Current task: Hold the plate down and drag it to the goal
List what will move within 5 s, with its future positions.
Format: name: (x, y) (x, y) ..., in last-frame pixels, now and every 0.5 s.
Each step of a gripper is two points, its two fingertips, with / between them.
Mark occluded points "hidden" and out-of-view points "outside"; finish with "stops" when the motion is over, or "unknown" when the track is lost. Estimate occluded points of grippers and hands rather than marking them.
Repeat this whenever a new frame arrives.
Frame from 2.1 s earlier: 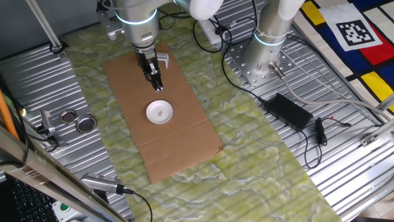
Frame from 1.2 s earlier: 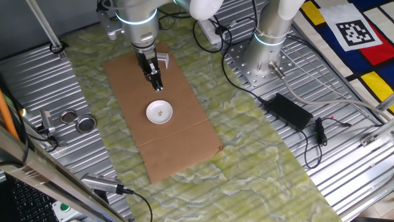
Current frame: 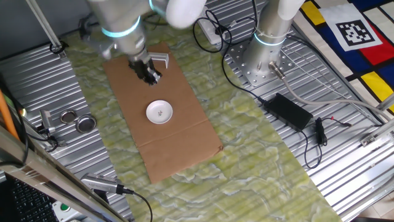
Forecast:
gripper: (154, 86)/(151, 84) (154, 95)/(154, 95) (155, 104)/(155, 104) (157, 104)/(157, 104) (158, 107)/(158, 107) (158, 107)/(158, 107) (157, 106)/(157, 106) (158, 106)/(158, 106) (158, 105)/(158, 105) (158, 103)/(158, 103) (157, 101)/(157, 101)

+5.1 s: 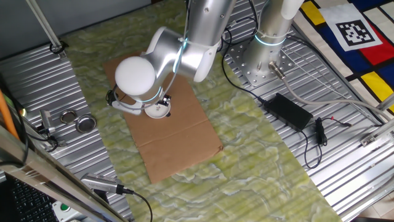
small white plate: (158, 107) (157, 105) (157, 104) (156, 99) (156, 95) (155, 93) stops
gripper: (157, 101)/(157, 101) (157, 99)/(157, 99) (157, 96)/(157, 96) (156, 93)/(156, 93) (155, 87)/(155, 87) stops

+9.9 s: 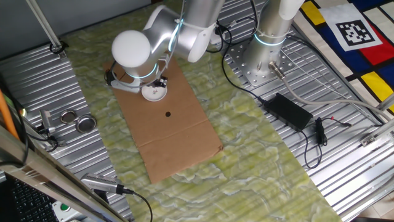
small white plate: (154, 91) (154, 91) (154, 91) (154, 89) (153, 86) (153, 84) (154, 82) (155, 80) (155, 78) stops
gripper: (155, 85)/(155, 85) (155, 85)/(155, 85) (154, 86)/(154, 86) (154, 83)/(154, 83) (155, 80)/(155, 80) (155, 79)/(155, 79) (155, 76)/(155, 76) (156, 74)/(156, 74) (156, 73)/(156, 73) stops

